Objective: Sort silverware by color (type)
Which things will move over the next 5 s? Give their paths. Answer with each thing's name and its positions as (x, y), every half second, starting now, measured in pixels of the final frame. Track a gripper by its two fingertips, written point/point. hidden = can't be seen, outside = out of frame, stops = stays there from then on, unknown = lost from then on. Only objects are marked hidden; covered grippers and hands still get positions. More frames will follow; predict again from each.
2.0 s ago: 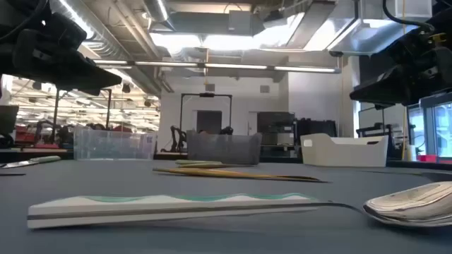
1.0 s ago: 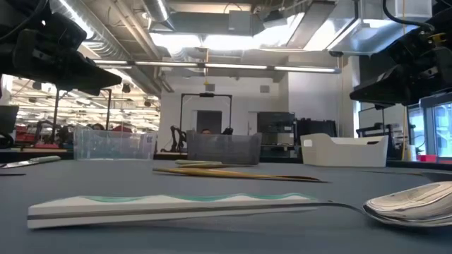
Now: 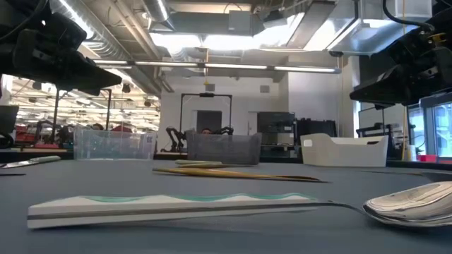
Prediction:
gold knife: (411, 174) (411, 174) (411, 174) (411, 174) (411, 174) (411, 174) (411, 174) (411, 174) (410, 168) (396, 142) (357, 113)
robot's left gripper: (120, 80)/(120, 80) (128, 42)/(128, 42) (127, 16)/(127, 16) (134, 28)/(134, 28) stops
robot's right gripper: (352, 98)/(352, 98) (352, 98)/(352, 98) (341, 62)/(341, 62) (363, 76)/(363, 76) (396, 116)/(399, 117) (406, 150)/(409, 149) (417, 171)/(418, 169) (424, 179)/(424, 179) (416, 174)/(416, 174) (381, 137)/(381, 137) (345, 100)/(345, 100)

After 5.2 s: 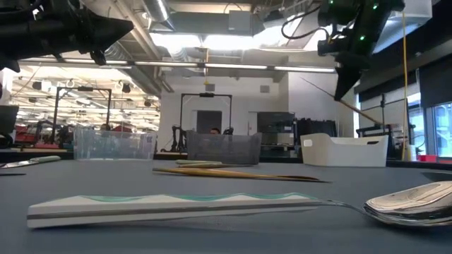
gold knife: (341, 101) (333, 105) (337, 119) hidden hidden hidden hidden hidden hidden hidden hidden
gold fork: (245, 174) (245, 174) (245, 174) (245, 174) (245, 174) (245, 174) (245, 174) (245, 174) (245, 174) (244, 173) (252, 160)
robot's left gripper: (133, 25)/(133, 25) (133, 25)/(133, 25) (133, 26)/(133, 26) (133, 26)/(133, 26) (133, 24)/(133, 24) (133, 22)/(133, 22) (141, 21)/(141, 21) (153, 74)/(153, 74) (157, 85)/(157, 85) (159, 81)/(159, 81) (160, 78)/(160, 78)
robot's right gripper: (336, 99)/(336, 99) (326, 98)/(326, 98) (337, 120)/(337, 120) (345, 132)/(345, 132) (337, 116)/(341, 113) (293, 74)/(292, 81) (259, 96)/(256, 103) (215, 150)/(218, 150) (219, 172)/(222, 169) (225, 175)/(226, 173) (228, 180)/(228, 179)

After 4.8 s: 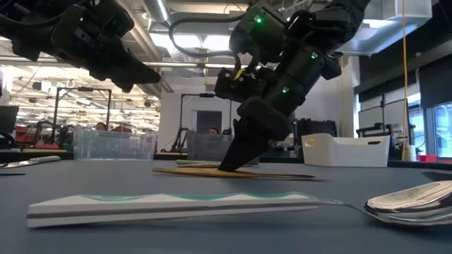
gold fork: (244, 173) (264, 141) (283, 110) (304, 110) (320, 123) (330, 134) hidden hidden hidden hidden hidden
robot's right gripper: (229, 184)/(229, 183) (233, 155)/(233, 155) (271, 106)/(271, 106) (304, 106)/(304, 106) (319, 121)/(319, 121) (324, 131)/(324, 131) (317, 118)/(322, 116) (283, 76)/(283, 80) (259, 87)/(256, 92) (224, 132)/(224, 134) (213, 174)/(213, 171)

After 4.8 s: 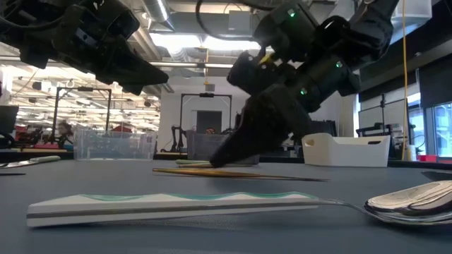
gold knife: (239, 176) (235, 175) (236, 167) (266, 135) (305, 108) (316, 110) (325, 115) (331, 126) (343, 137) (356, 144) (366, 146)
robot's left gripper: (168, 79)/(168, 79) (169, 79)/(169, 79) (169, 79)/(169, 79) (168, 80)/(168, 80) (171, 80)/(171, 80) (172, 82)/(172, 82) (173, 82)/(173, 81) (175, 75)/(175, 75) stops
robot's right gripper: (214, 161)/(214, 159) (214, 181)/(214, 179) (219, 169)/(219, 169) (245, 126)/(244, 126) (288, 103)/(288, 104) (305, 105)/(306, 105) (313, 109)/(313, 109) (316, 120)/(316, 120) (323, 130)/(324, 129) (297, 95)/(299, 94) (311, 116)/(315, 112)

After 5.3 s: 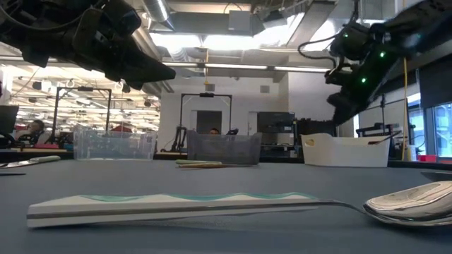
gold knife: (369, 146) (369, 146) (369, 146) (369, 146) (369, 146) (365, 142) (357, 128) (354, 118) (361, 119) (364, 124) (357, 131)
robot's right gripper: (333, 125)/(339, 122) (370, 126)/(376, 122) (378, 143)/(382, 137) (382, 144)/(385, 137) (390, 138)/(390, 138) (392, 135)/(392, 135) (375, 101)/(375, 101) (357, 93)/(357, 93) (361, 82)/(361, 82) (365, 101)/(365, 101) (329, 118)/(329, 118)

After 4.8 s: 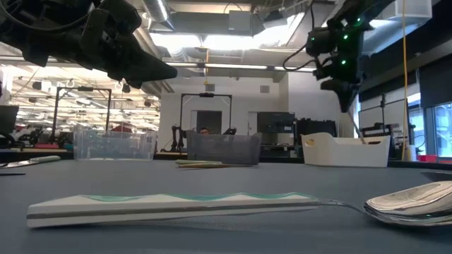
white plastic bin: (346, 151) (354, 151) (358, 152) stops
slim gold utensil: (215, 166) (215, 166) (215, 166) (215, 166) (215, 166) (215, 166) (212, 140) (209, 114) (204, 77) (197, 17) (213, 28)
robot's left gripper: (177, 74)/(177, 74) (177, 73)/(177, 73) (178, 72)/(178, 72) (187, 79)/(186, 76) (213, 138)/(216, 140) (210, 167)/(215, 169) (212, 171)/(212, 171) (215, 147)/(215, 148) (212, 69)/(211, 69) (206, 8)/(204, 6) (218, 23)/(218, 21)
robot's right gripper: (343, 111)/(343, 111) (326, 132)/(327, 132) (307, 104)/(312, 103) (263, 96)/(263, 98) (267, 88)/(265, 89) (267, 88)/(264, 89) (266, 86)/(264, 88) (280, 75)/(277, 78) (300, 64)/(295, 68) (284, 24)/(275, 32) (244, 7)/(237, 17)

